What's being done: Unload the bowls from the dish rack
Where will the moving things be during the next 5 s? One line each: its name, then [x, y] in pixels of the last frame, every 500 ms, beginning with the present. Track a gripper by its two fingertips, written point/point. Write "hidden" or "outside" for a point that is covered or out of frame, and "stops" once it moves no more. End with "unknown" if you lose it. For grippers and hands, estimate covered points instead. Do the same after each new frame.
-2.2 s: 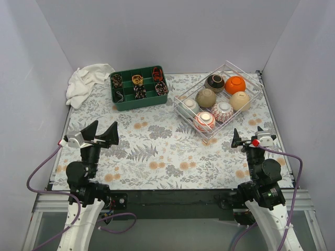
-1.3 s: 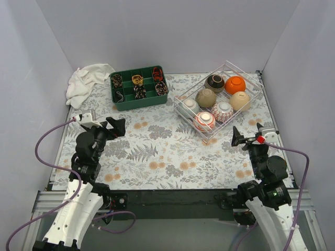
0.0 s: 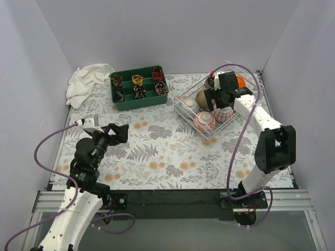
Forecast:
robot's left gripper: [110, 125]/[128, 124] [111, 126]/[128, 124] [112, 126]/[129, 125] [112, 127]/[130, 125] [113, 127]/[130, 126] [113, 126]/[131, 126] [114, 126]/[131, 126] stops
robot's right gripper: [210, 108]/[227, 103] [215, 111]/[230, 104] [214, 105]/[230, 98] [207, 101]/[218, 88] [202, 107]/[209, 92] [201, 107]/[207, 92] [200, 104]/[205, 89] [200, 101]/[205, 91] [202, 100]/[212, 90] [213, 98]/[228, 93] [214, 108]/[230, 106]

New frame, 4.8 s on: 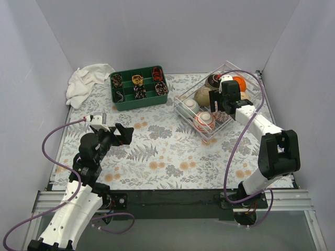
white bowl with orange pattern: [205, 121] [205, 121] [205, 121] [205, 121] [205, 121] [205, 121] [205, 121] [207, 122] [210, 123] stops
robot's right gripper: [214, 106]/[230, 104] [216, 108]/[231, 107] [218, 105]/[228, 105] [217, 103]/[230, 102] [209, 100]/[225, 95] [208, 108]/[223, 103] [210, 108]/[225, 101] [212, 108]/[226, 101] [214, 108]/[227, 100] [215, 108]/[227, 100] [217, 108]/[229, 101]

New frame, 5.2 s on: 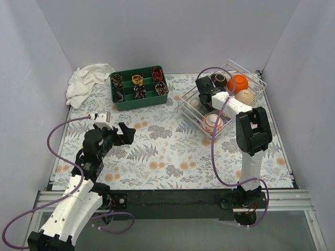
red-patterned bowl with blue interior: [224, 108] [224, 106] [225, 103] [224, 98] [223, 93] [191, 100] [175, 112] [170, 116] [169, 119] [149, 121] [124, 124]
robot's left gripper: [118, 129]/[135, 129] [118, 129]/[135, 129] [118, 128]/[135, 129] [118, 129]/[135, 129] [123, 128]/[139, 127] [140, 117]/[151, 115] [159, 116]/[169, 116] [166, 116]/[169, 116] [165, 118]/[165, 118] [143, 123]/[144, 123] [114, 132]/[115, 131]
robot's right gripper: [216, 107]/[228, 100] [216, 105]/[228, 99] [216, 102]/[229, 97] [216, 97]/[230, 93] [206, 89]/[221, 85] [184, 99]/[196, 95] [175, 109]/[183, 106] [172, 114]/[178, 112] [173, 116]/[179, 114] [179, 121]/[188, 115] [187, 125]/[201, 118]

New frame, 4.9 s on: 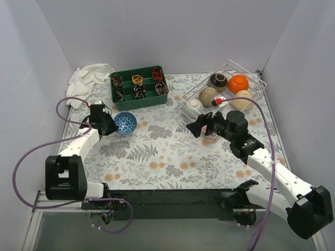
red-patterned bowl with blue interior: [125, 123] [117, 124] stops
olive bowl with black interior: [208, 97] [208, 97] [208, 97] [208, 97] [208, 97] [208, 97] [208, 97] [208, 97] [208, 96] [211, 90] [212, 87]
white bowl with orange pattern: [212, 123] [212, 123] [212, 123] [212, 123] [212, 123] [212, 123] [212, 123] [212, 123] [212, 123] [208, 118] [206, 113]
pale green bowl: [193, 108] [193, 108] [193, 108] [193, 108] [193, 108] [193, 108] [193, 108] [192, 108] [192, 107] [190, 104] [190, 100]
dark bowl with patterned rim: [218, 82] [218, 82] [218, 82] [218, 82] [218, 82] [218, 82] [218, 82] [218, 82] [217, 82] [214, 82] [210, 82]
orange bowl: [238, 84] [238, 84] [238, 84] [238, 84] [238, 84] [238, 84] [238, 84] [238, 84] [238, 84] [233, 80] [228, 76]
beige bowl: [243, 100] [243, 100] [243, 100] [243, 100] [243, 100] [243, 99] [244, 99] [244, 99] [244, 98] [235, 97] [229, 96]
robot's left gripper: [116, 129]/[117, 128] [108, 131]/[109, 130] [100, 131]/[114, 121] [109, 119]/[128, 116] [111, 118]/[129, 118] [113, 118]/[132, 118] [116, 119]/[134, 120] stops
robot's right gripper: [187, 125]/[200, 118] [188, 127]/[201, 120] [190, 126]/[205, 119] [201, 104]/[218, 103] [214, 93]/[226, 102] [212, 90]/[221, 101] [213, 90]/[221, 102] [211, 89]/[219, 101] [210, 90]/[217, 100] [216, 93]/[219, 98] [219, 96]/[220, 97]

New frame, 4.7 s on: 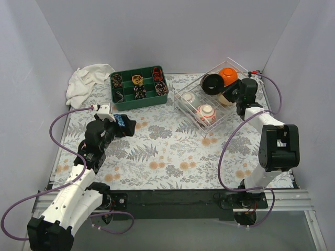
olive bowl with black interior: [212, 84] [212, 90] [211, 93] [211, 93] [212, 93] [216, 87] [208, 91] [189, 113] [178, 132] [175, 136] [173, 139]
robot's left gripper: [118, 120]/[135, 121] [116, 120]/[134, 121] [116, 120]/[134, 121] [116, 120]/[134, 121] [116, 120]/[134, 121] [117, 120]/[135, 121] [119, 121]/[137, 122] [126, 123]/[142, 125] [144, 129]/[158, 131] [160, 137]/[172, 140] [163, 135]/[165, 136]
robot's right gripper: [220, 89]/[220, 89] [218, 98]/[223, 101] [219, 90]/[227, 94] [219, 91]/[227, 95] [220, 94]/[222, 95] [223, 94]/[223, 94] [223, 85]/[223, 85] [197, 108]/[197, 108] [183, 128]/[183, 128] [181, 129]/[181, 129] [181, 130]/[183, 129]

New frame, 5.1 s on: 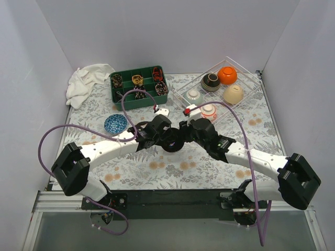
olive bowl with black interior: [172, 140] [150, 129] [144, 126] stops
white bowl with orange pattern: [207, 112] [207, 112] [207, 112] [207, 112] [207, 112] [207, 112] [207, 112] [212, 111] [214, 111] [214, 111] [216, 104]
robot's left gripper: [161, 138]/[163, 138] [140, 132]/[142, 132] [136, 130]/[137, 130] [131, 126]/[143, 124] [123, 118]/[140, 116] [112, 117]/[130, 114] stops
robot's right gripper: [178, 130]/[186, 127] [179, 130]/[192, 125] [183, 130]/[197, 125] [187, 128]/[201, 123] [199, 113]/[214, 110] [210, 103]/[220, 102] [203, 102]/[210, 102] [214, 98]/[222, 99] [216, 94]/[225, 94] [208, 105]/[216, 105] [210, 94]/[220, 95]

